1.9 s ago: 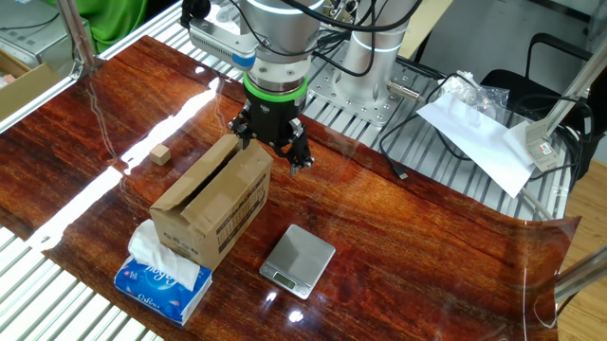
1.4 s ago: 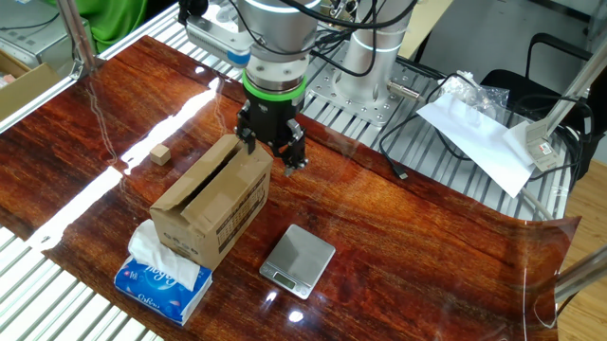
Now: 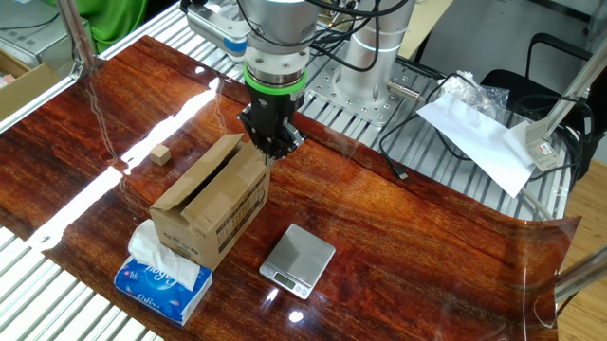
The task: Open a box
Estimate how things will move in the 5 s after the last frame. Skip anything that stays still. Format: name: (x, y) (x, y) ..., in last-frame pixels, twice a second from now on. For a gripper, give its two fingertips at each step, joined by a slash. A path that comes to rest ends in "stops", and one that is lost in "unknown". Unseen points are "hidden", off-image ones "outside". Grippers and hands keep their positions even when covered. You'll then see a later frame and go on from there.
gripper: (270, 163)/(270, 163) (267, 163)/(267, 163) (260, 163)/(260, 163) (249, 164)/(249, 164) (243, 163)/(243, 163) (239, 165)/(239, 165) (236, 171)/(236, 171) (234, 175)/(234, 175) (231, 173)/(231, 173) (224, 171)/(224, 171) (219, 168)/(219, 168)

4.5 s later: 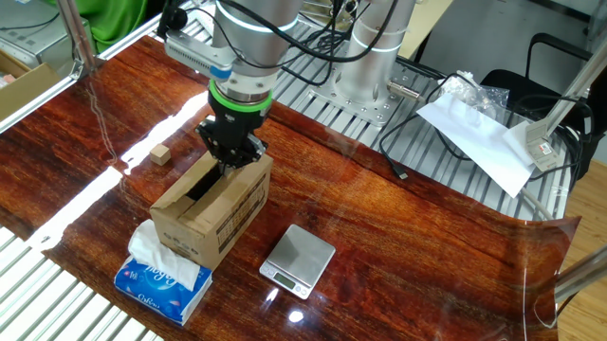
gripper: (225, 171)/(225, 171) (219, 169)/(219, 169) (214, 163)/(214, 163) (204, 157)/(204, 157) (195, 154)/(195, 154) (192, 153)/(192, 153) (187, 154)/(187, 154) (183, 153)/(183, 153) (183, 159)/(183, 159) (183, 164)/(183, 164) (183, 168)/(183, 168)

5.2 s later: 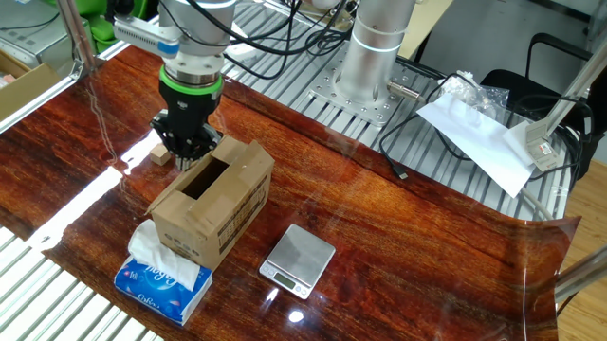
gripper: (183, 168)/(183, 168) (181, 167)/(181, 167) (180, 163)/(180, 163) (182, 157)/(182, 157) (187, 157)/(187, 157) (196, 162)/(196, 162) (209, 168)/(209, 168) (220, 173)/(220, 173) (230, 179)/(230, 179) (236, 177)/(236, 177) (243, 179)/(243, 179)

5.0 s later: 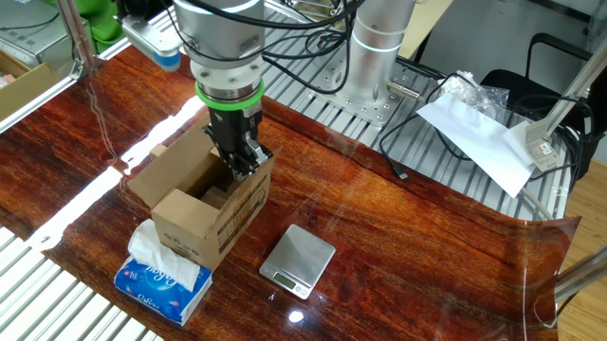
gripper: (241, 179)/(241, 179) (248, 182)/(248, 182) (254, 189)/(254, 189) (259, 195)/(259, 195) (261, 202)/(261, 202) (260, 209)/(260, 209) (261, 209)/(261, 209) (260, 209)/(260, 209) (259, 200)/(259, 200) (253, 191)/(253, 191) (242, 185)/(242, 185)

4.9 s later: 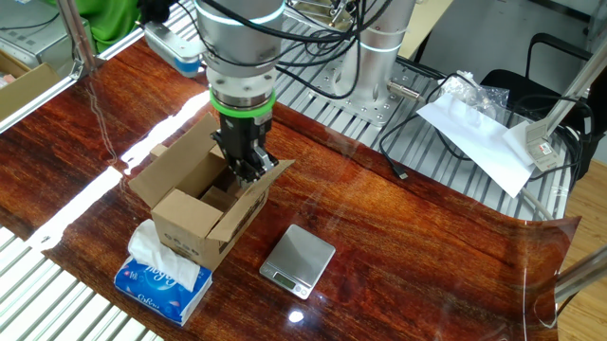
gripper: (245, 185)/(245, 185) (236, 185)/(236, 185) (233, 187)/(233, 187) (230, 185)/(230, 185) (230, 182)/(230, 182) (237, 173)/(237, 173) (243, 163)/(243, 163) (250, 151)/(250, 151) (260, 145)/(260, 145) stops

